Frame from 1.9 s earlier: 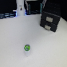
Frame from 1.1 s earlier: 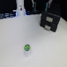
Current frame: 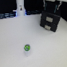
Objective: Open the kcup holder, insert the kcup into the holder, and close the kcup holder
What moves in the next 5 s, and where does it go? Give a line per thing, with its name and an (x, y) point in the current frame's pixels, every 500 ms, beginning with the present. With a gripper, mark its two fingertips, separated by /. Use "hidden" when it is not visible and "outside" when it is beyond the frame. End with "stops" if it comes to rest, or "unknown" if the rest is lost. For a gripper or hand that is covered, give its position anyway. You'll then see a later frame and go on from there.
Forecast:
black k-cup holder drawer with silver handle: (50, 18) (50, 18) (50, 18) (50, 18) (50, 18) (51, 18) (51, 18) (51, 18) (51, 19) (50, 20) (50, 20)
robot gripper: (45, 10)/(55, 13) (47, 13)/(56, 16) (46, 19)/(55, 21) (45, 20)/(53, 23) (45, 20)/(53, 23) (47, 20)/(53, 22) (47, 20)/(53, 22) (47, 20)/(53, 22) (46, 21)/(52, 23) (46, 23)/(52, 25) (45, 25)/(51, 27)

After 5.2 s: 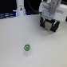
black k-cup holder drawer with silver handle: (50, 21) (50, 22) (49, 24) (49, 25) stops
robot gripper: (44, 26)/(51, 28) (44, 29)/(51, 32) (43, 32)/(51, 36) (41, 34)/(50, 40) (36, 35)/(46, 45) (32, 38)/(39, 51) (30, 41)/(33, 56) (27, 45)/(30, 60) (26, 45)/(29, 60) (26, 43)/(28, 58) (26, 42)/(27, 56)

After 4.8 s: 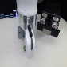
white k-cup with green lid: (27, 50) (27, 50) (27, 50) (27, 50) (27, 50) (34, 40) (41, 29) (47, 21) (51, 16) (54, 15) (54, 15)
robot gripper: (26, 41)/(28, 55) (25, 42)/(27, 56) (26, 45)/(27, 58) (26, 47)/(27, 53) (27, 47)/(28, 53) (33, 35)/(36, 41) (39, 24)/(43, 29) (45, 16)/(50, 20) (48, 13)/(54, 16) (51, 12)/(57, 15) (51, 13)/(57, 15)

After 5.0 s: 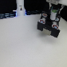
white k-cup with green lid: (54, 15) (52, 16) (51, 17) (51, 18) (51, 18) (51, 15) (51, 17) (51, 18) (50, 17) (50, 18) (49, 20)
robot gripper: (51, 13)/(57, 15) (49, 14)/(55, 16) (49, 15)/(54, 17) (49, 16)/(54, 18) (49, 16)/(54, 18) (49, 14)/(55, 16) (49, 15)/(54, 17) (48, 16)/(54, 18) (48, 15)/(53, 17) (47, 16)/(54, 18) (47, 17)/(54, 20)

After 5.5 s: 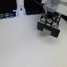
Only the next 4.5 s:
black k-cup holder drawer with silver handle: (49, 25) (49, 25) (49, 25) (49, 25) (49, 25) (49, 24) (49, 24) (50, 22) (50, 21) (50, 19)
robot gripper: (47, 19)/(55, 21) (46, 17)/(56, 20) (45, 20)/(56, 23) (43, 25)/(55, 29) (42, 31)/(54, 35) (43, 32)/(54, 35) (45, 32)/(55, 34) (49, 30)/(58, 30) (52, 26)/(61, 25) (54, 23)/(61, 22)

